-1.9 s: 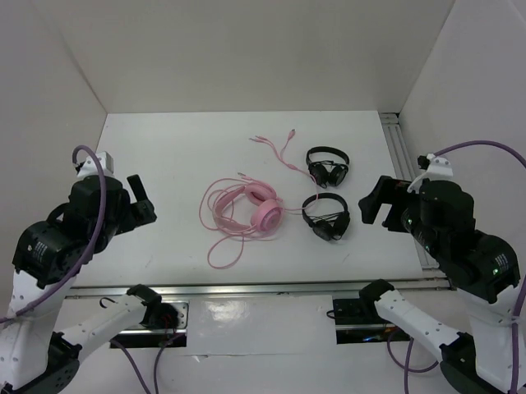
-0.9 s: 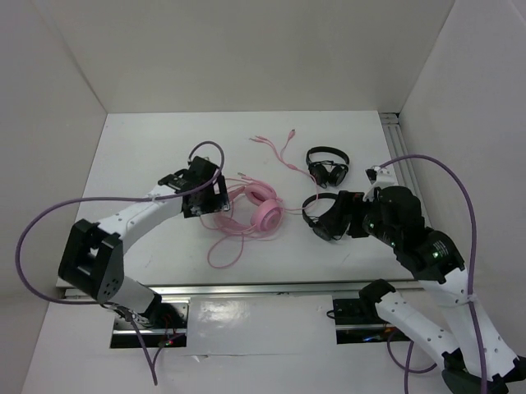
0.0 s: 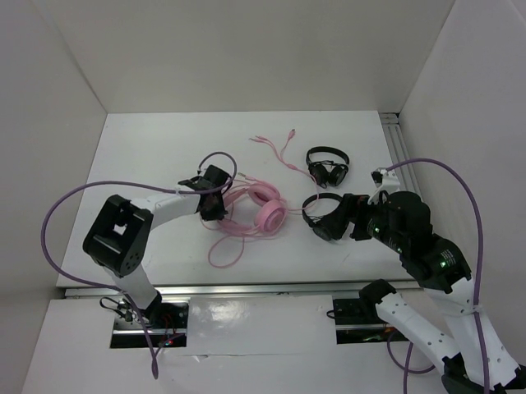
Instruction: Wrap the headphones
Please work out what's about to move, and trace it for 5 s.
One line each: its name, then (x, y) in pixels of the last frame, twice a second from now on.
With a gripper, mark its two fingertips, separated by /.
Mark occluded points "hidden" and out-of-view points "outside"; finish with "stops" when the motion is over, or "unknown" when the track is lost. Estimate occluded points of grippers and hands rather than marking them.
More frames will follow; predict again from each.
pink headphones with cable: (251, 210) (239, 164) (226, 136) (225, 143) (205, 140) (198, 140) (194, 142) (185, 158) (220, 197) (252, 238) (253, 243)
robot's left gripper: (219, 218)/(219, 218) (204, 175)/(205, 175) (172, 140)/(173, 140) (175, 150)/(176, 150) (149, 147)/(150, 147) (150, 154)/(151, 153) (151, 151)/(152, 151) (135, 165)/(136, 165) (170, 183)/(171, 184) (219, 207)/(220, 208) (231, 220)/(231, 221)
robot's right gripper: (322, 218)/(348, 217) (307, 214)/(328, 206) (279, 200)/(290, 182) (243, 212)/(248, 197) (242, 222)/(242, 222) (237, 219)/(246, 202) (227, 204)/(229, 201) (243, 205)/(243, 205) (269, 200)/(269, 200) (294, 191)/(294, 191) (286, 194)/(286, 194)

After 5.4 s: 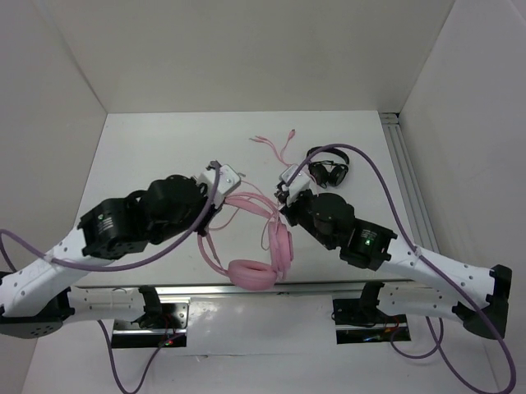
pink headphones with cable: (251, 242) (250, 234) (241, 194) (225, 124) (223, 111) (228, 170) (237, 203) (252, 213) (253, 206) (243, 182) (215, 142)
robot's left gripper: (221, 207)/(222, 208) (219, 204)/(220, 205) (194, 171)/(195, 172) (164, 120)/(165, 119) (169, 111)/(170, 111) (180, 148)/(180, 148) (188, 198)/(189, 199) (219, 204)/(220, 205) (215, 187)/(216, 188) (194, 163)/(195, 163) (161, 131)/(162, 131)
robot's right gripper: (277, 192)/(277, 192) (238, 192)/(246, 180) (220, 198)/(225, 187) (219, 219)/(219, 219) (224, 238)/(224, 238) (221, 218)/(221, 218) (258, 190)/(258, 190) (282, 158)/(282, 158) (252, 146)/(258, 138) (212, 178)/(215, 171) (206, 222)/(206, 222)

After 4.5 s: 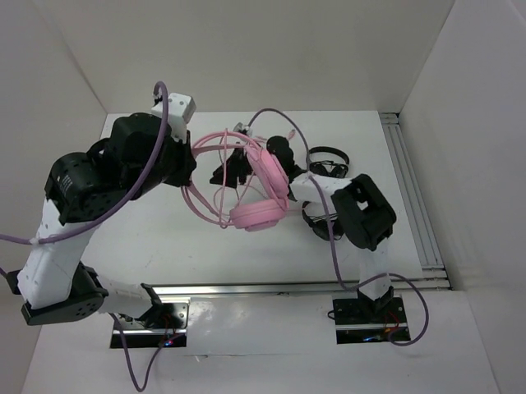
pink headphones with cable: (242, 181) (214, 141) (197, 137) (192, 172) (209, 196) (229, 211) (235, 218) (225, 193) (210, 152) (196, 120) (214, 179)
robot's left gripper: (193, 162)/(194, 162) (161, 133)/(162, 133) (147, 141)/(148, 141) (147, 178)/(148, 178) (169, 193)/(170, 193) (186, 195)/(187, 195) (195, 202)/(196, 203) (172, 180)/(174, 180) (148, 149)/(150, 149) (145, 126)/(146, 126) (165, 199)/(166, 199)
robot's right gripper: (209, 181)/(212, 175) (209, 224)/(209, 224) (231, 228)/(231, 228) (199, 248)/(199, 248) (237, 197)/(237, 197) (263, 151)/(266, 148) (246, 152)/(248, 150) (214, 181)/(218, 176) (199, 222)/(201, 218) (214, 264)/(214, 264) (215, 235)/(215, 235)

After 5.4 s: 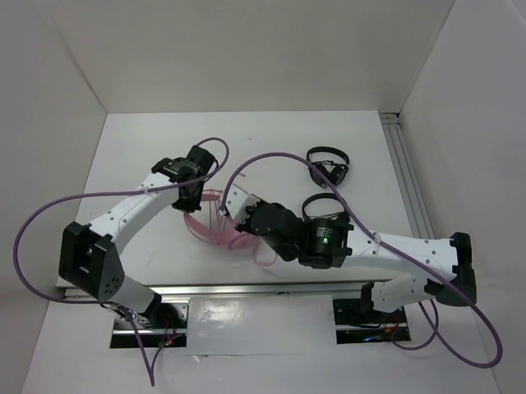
pink headphones with cable: (226, 222) (250, 229) (246, 206) (232, 176) (216, 158) (203, 151) (220, 200) (238, 211) (244, 213) (242, 220) (235, 243)
robot's left gripper: (186, 211)/(187, 211) (215, 214)/(216, 214) (200, 187)/(201, 188) (179, 162)/(181, 162) (163, 159)/(165, 159) (154, 152)/(155, 152) (179, 196)/(180, 197) (202, 202)/(203, 202) (205, 205)/(206, 205) (202, 204)/(203, 204) (195, 222)/(196, 223)
robot's right gripper: (251, 202)/(251, 202) (274, 155)/(274, 155) (224, 190)/(227, 185) (201, 225)/(202, 222) (202, 233)/(202, 232) (208, 255)/(208, 251) (241, 216)/(243, 213) (267, 186)/(269, 184) (261, 182)/(267, 176) (259, 180)/(270, 169) (266, 157)/(272, 151)

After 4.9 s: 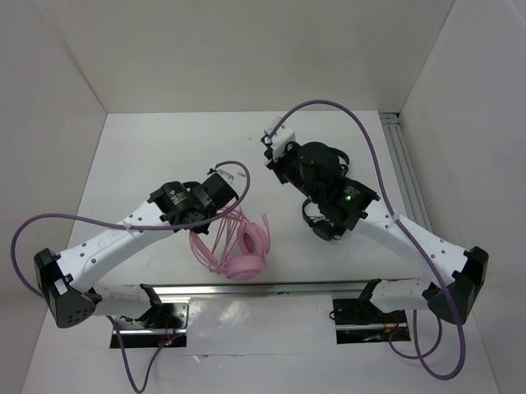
pink headphones with cable: (234, 245) (239, 237) (244, 233) (250, 229) (255, 222) (250, 220) (242, 198) (235, 194) (237, 219) (250, 247) (264, 241)
robot's left gripper: (195, 222)/(196, 222) (196, 214)/(197, 214) (202, 210)/(203, 211) (210, 208)/(211, 208) (221, 202)/(222, 202) (215, 202)/(216, 203) (204, 193)/(205, 193) (195, 186)/(196, 186) (198, 217)/(199, 217) (222, 238)/(223, 238) (241, 218)/(242, 219)
robot's right gripper: (268, 154)/(271, 152) (264, 175)/(276, 163) (266, 190)/(273, 175) (269, 209)/(275, 194) (257, 205)/(260, 199) (247, 214)/(257, 195) (256, 205)/(273, 192) (281, 193)/(305, 188) (319, 174)/(348, 178) (317, 185)/(347, 185) (310, 190)/(339, 187)

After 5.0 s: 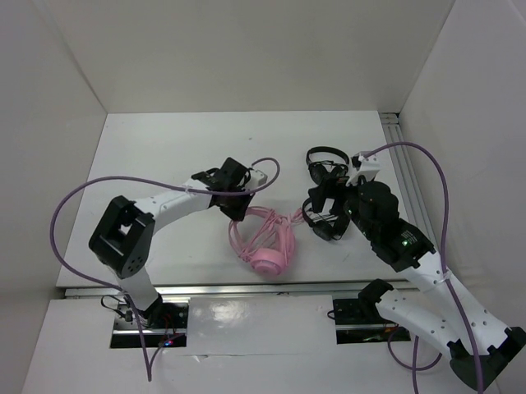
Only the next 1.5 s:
pink headphones with cable: (264, 241) (261, 238) (263, 227) (263, 227)
robot's left gripper: (241, 218)/(242, 219) (241, 213)/(241, 214) (231, 200)/(249, 213) (213, 171)/(238, 180)
robot's right gripper: (310, 190)/(339, 187) (305, 194)/(332, 190) stops

